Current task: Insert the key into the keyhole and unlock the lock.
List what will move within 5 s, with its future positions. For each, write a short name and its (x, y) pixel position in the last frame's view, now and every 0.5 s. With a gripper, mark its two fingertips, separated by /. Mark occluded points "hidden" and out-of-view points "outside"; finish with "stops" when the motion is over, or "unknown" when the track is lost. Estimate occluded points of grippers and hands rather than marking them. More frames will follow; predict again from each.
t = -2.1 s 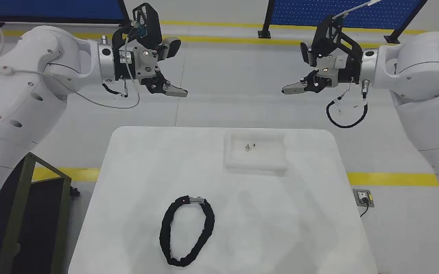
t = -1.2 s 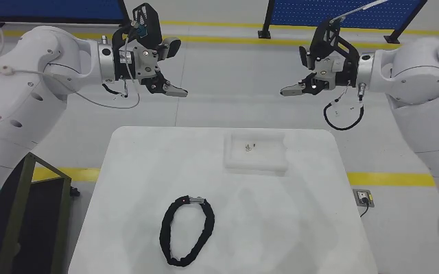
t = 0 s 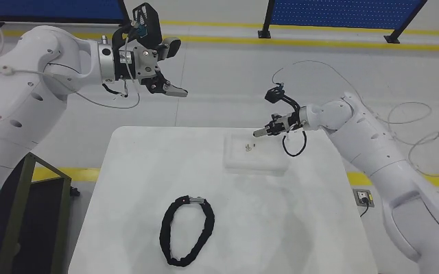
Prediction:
robot's right gripper: (253, 136)/(270, 122) (237, 138)/(261, 131) (235, 136)/(262, 134) (235, 136)/(262, 134) (232, 148)/(262, 142) (239, 152)/(256, 147) (243, 149)/(254, 146) (242, 149)/(251, 147) (246, 148)/(247, 148) (249, 145)/(250, 145) (241, 141)/(241, 141)

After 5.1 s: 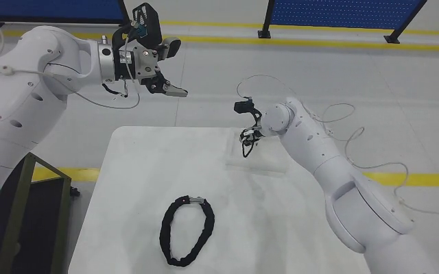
small silver key: hidden (239, 147) (248, 154) (263, 151) stops
robot's left gripper: (178, 43)/(188, 95) (178, 43)/(188, 95) (178, 43)/(188, 95) (178, 43)/(188, 95) (178, 47)/(189, 97) (174, 108)/(182, 145) (174, 128)/(179, 164) (174, 128)/(179, 164) (174, 130)/(180, 165) (195, 167)/(190, 208) (199, 178)/(192, 216)
robot's right gripper: (240, 141)/(240, 141) (237, 148)/(237, 148) (246, 157)/(246, 156) (263, 153)/(263, 153) stops

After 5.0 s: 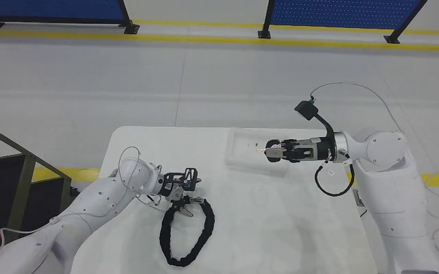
small silver key: (265, 150) (265, 150) (265, 150) (265, 150) (265, 150) (260, 155) (252, 163) (246, 165) (244, 164) (243, 167) (241, 172)
black chain lock: (187, 230) (187, 230) (187, 230) (187, 230) (187, 230) (193, 223) (202, 211) (212, 193) (218, 182) (220, 182) (228, 179)
robot's left gripper: (199, 178)/(192, 216) (199, 179)/(193, 217) (197, 179)/(192, 218) (198, 182)/(192, 219) (200, 191)/(198, 206) (203, 194)/(203, 195) (212, 181)/(212, 182) (218, 168)/(218, 168) (220, 161)/(220, 161) (220, 157)/(220, 158) (235, 155)/(235, 156)
robot's right gripper: (263, 153)/(263, 153) (263, 153)/(263, 153) (263, 153)/(263, 153) (263, 153)/(263, 153) (263, 153)/(263, 153) (263, 153)/(263, 153) (254, 162)/(254, 162) (242, 166)/(243, 166) (242, 166)/(242, 166) (238, 168)/(238, 168) (240, 174)/(240, 173)

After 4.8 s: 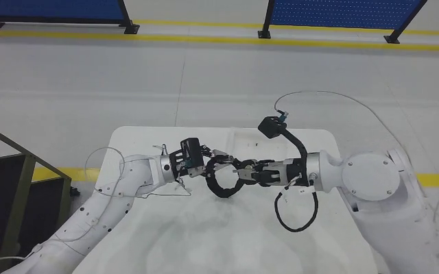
small silver key: (240, 171) (242, 174) (244, 177) (241, 179) stops
black chain lock: (225, 177) (232, 183) (239, 190) (235, 193) stops
robot's left gripper: (230, 154)/(230, 154) (239, 161)/(240, 162) (242, 167)/(242, 168) (241, 170)/(241, 171) stops

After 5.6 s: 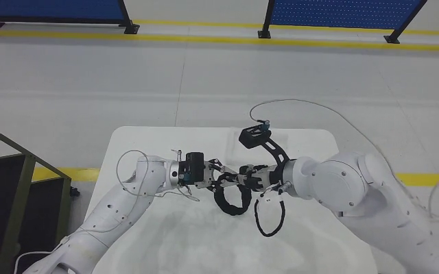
small silver key: (239, 178) (240, 195) (241, 213) (241, 230) (241, 230) (241, 230) (240, 230) (235, 227) (237, 203) (241, 174) (246, 145)
black chain lock: (233, 194) (225, 190) (218, 186) (211, 182) (202, 182) (192, 182) (185, 182) stops
robot's left gripper: (241, 173)/(241, 174) (239, 170)/(239, 170) (226, 156)/(227, 157) (207, 154)/(207, 155) (187, 156)/(187, 157) (182, 157)/(182, 158) stops
robot's right gripper: (236, 178)/(238, 178) (238, 175)/(238, 175) (246, 175)/(246, 175) (251, 204)/(252, 204) (246, 214)/(247, 214) (235, 244)/(248, 211) (236, 234)/(242, 218) (238, 223)/(238, 223) (247, 185)/(247, 185) (248, 154)/(248, 154) (247, 140)/(248, 140)

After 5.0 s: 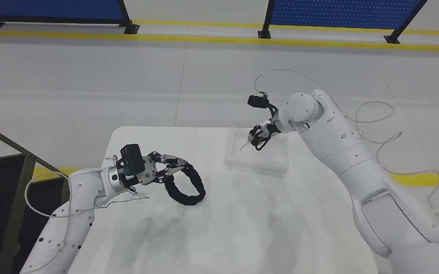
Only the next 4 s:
small silver key: (246, 145) (250, 143) (255, 142) (258, 141) (257, 140) (259, 135) (259, 137) (260, 140) (260, 142)
robot's right gripper: (247, 140)/(248, 140) (253, 133)/(254, 133) (257, 137)/(257, 137) (258, 136)/(258, 136) (258, 136)/(258, 136) (259, 130)/(260, 130) (259, 132)/(260, 132) (260, 136)/(260, 136) (260, 136)/(260, 136)

